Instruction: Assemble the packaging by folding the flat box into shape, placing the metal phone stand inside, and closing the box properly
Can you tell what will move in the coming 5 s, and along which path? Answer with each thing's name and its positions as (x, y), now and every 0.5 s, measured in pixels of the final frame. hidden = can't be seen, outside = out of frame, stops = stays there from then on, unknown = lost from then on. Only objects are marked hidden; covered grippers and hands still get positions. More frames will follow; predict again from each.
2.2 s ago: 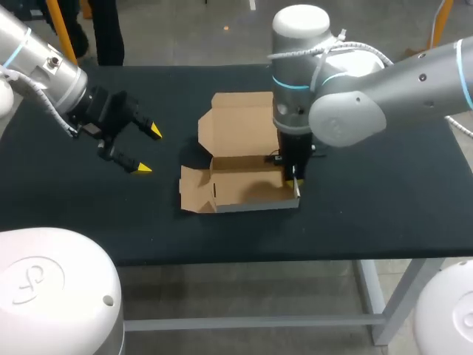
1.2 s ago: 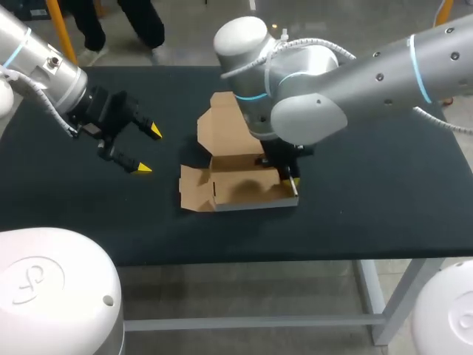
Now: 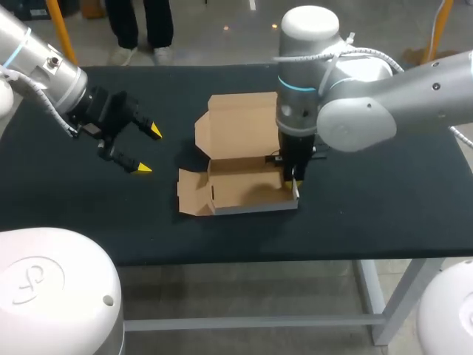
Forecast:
robot's left gripper: (149, 151) (149, 151) (156, 153) (154, 165) (156, 171) (155, 177) (162, 183) (169, 187) (175, 187) (181, 186) (188, 178)

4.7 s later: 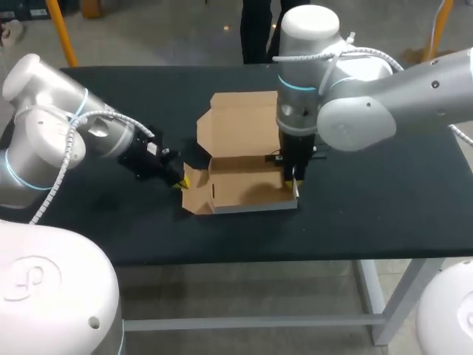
robot's left gripper: (183, 183) (192, 176) (198, 172) (197, 172) (180, 173) (165, 182) (162, 187) (166, 191) (177, 191) (184, 186) (194, 185)

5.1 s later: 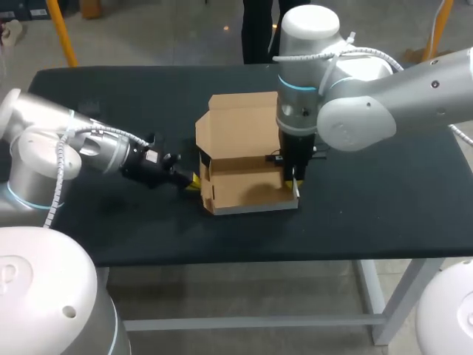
robot's left gripper: (195, 184) (197, 183) (192, 184) (194, 186) (199, 184) (200, 182) (203, 182) (209, 181) (211, 182) (215, 183) (216, 184)

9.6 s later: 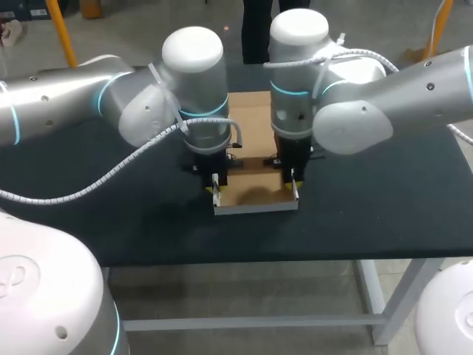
brown cardboard box: (248, 154) (247, 154) (246, 153) (249, 154) (250, 153) (249, 154) (246, 154) (241, 154) (236, 155) (230, 155) (229, 155)
robot's left gripper: (216, 186) (213, 186) (213, 187) (215, 186) (215, 186) (213, 187) (208, 188) (201, 188) (195, 188) (186, 190) (188, 190)
robot's right gripper: (295, 184) (294, 184) (292, 183) (287, 176) (291, 170) (303, 166) (302, 169) (321, 175) (334, 180) (336, 182) (337, 183)

